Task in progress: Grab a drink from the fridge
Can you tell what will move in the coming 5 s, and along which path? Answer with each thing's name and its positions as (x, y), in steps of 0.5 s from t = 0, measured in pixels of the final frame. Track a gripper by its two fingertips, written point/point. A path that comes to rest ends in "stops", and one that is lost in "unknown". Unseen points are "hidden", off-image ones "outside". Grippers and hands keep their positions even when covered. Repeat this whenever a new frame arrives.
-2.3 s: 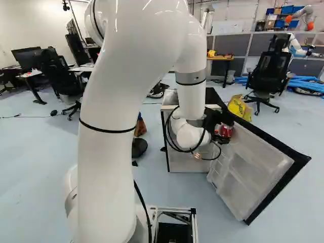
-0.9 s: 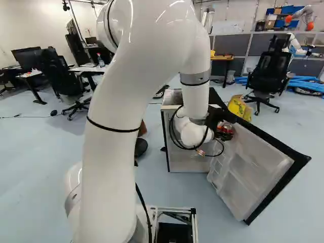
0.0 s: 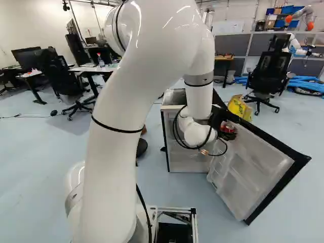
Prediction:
red soda can: (227, 130) (227, 130) (227, 130) (228, 131) (229, 131) (230, 131) (229, 130) (228, 129) (225, 129) (221, 130) (214, 128)
black gripper with orange fingertips: (221, 124)/(236, 134) (223, 124)/(238, 133) (225, 125)/(239, 133) (226, 127)/(238, 133) (227, 128)/(236, 134) (226, 129)/(236, 134) (225, 128)/(236, 133) (224, 126)/(235, 132) (221, 126)/(232, 131) (216, 126)/(228, 131) (209, 124)/(221, 129)

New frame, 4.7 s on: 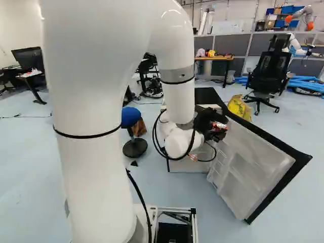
red soda can: (219, 130) (211, 127) (202, 125) (195, 125) (189, 125) (188, 119) (187, 109) (186, 102) (187, 99) (188, 97) (188, 95)
black gripper with orange fingertips: (214, 126)/(226, 131) (206, 123)/(218, 127) (197, 121)/(209, 125) (189, 121)/(202, 125) (183, 121)/(196, 124) (182, 117)/(194, 119) (180, 107)/(193, 109) (180, 100)/(192, 102) (181, 96)/(193, 98) (182, 94)/(194, 96) (183, 92)/(193, 94)

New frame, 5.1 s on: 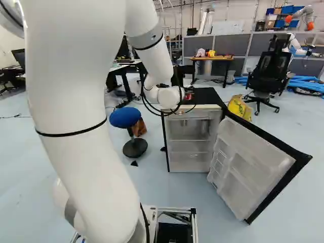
black gripper with orange fingertips: (183, 92)/(193, 94) (182, 91)/(192, 93) (181, 91)/(191, 93) (181, 91)/(191, 93) (178, 91)/(194, 94) (175, 90)/(197, 96) (175, 92)/(199, 98) (177, 95)/(202, 102) (182, 98)/(209, 108) (187, 101)/(215, 113) (193, 103)/(223, 115)

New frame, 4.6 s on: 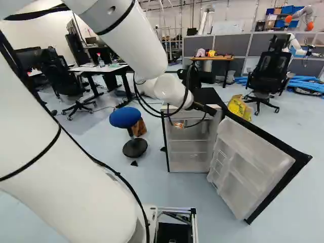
black gripper with orange fingertips: (188, 101)/(217, 114) (194, 103)/(225, 115) (201, 105)/(234, 116) (211, 103)/(245, 115) (220, 102)/(253, 116) (229, 103)/(260, 118) (236, 106)/(268, 123) (243, 108)/(275, 126) (248, 110)/(282, 128) (254, 113)/(286, 128) (256, 115)/(287, 128)

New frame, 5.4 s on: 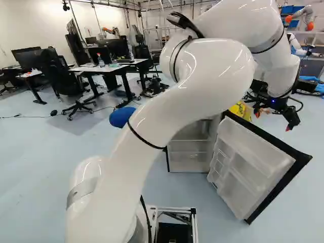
black mini fridge door with white shelves: (253, 166) (253, 166) (253, 166) (253, 166) (252, 167) (249, 168) (242, 169) (232, 169) (221, 168) (210, 166) (202, 162)
black gripper with orange fingertips: (257, 117)/(287, 131) (255, 123)/(282, 137) (254, 125)/(281, 140) (254, 127)/(281, 142) (254, 128)/(282, 145) (253, 131)/(282, 149) (250, 134)/(278, 153) (243, 136)/(270, 155) (236, 139)/(263, 158) (228, 141)/(254, 160) (218, 141)/(243, 160)

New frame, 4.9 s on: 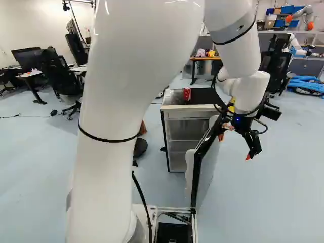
black mini fridge door with white shelves: (203, 162) (199, 159) (196, 156) (195, 154) (194, 151) (193, 148) (192, 145) (192, 143) stops
black gripper with orange fingertips: (220, 141)/(246, 160) (211, 142)/(235, 160) (201, 141)/(225, 157) (194, 138)/(217, 152) (188, 134)/(211, 146) (181, 130)/(205, 139) (174, 124)/(198, 131) (169, 120)/(192, 124) (166, 118)/(189, 122) stops

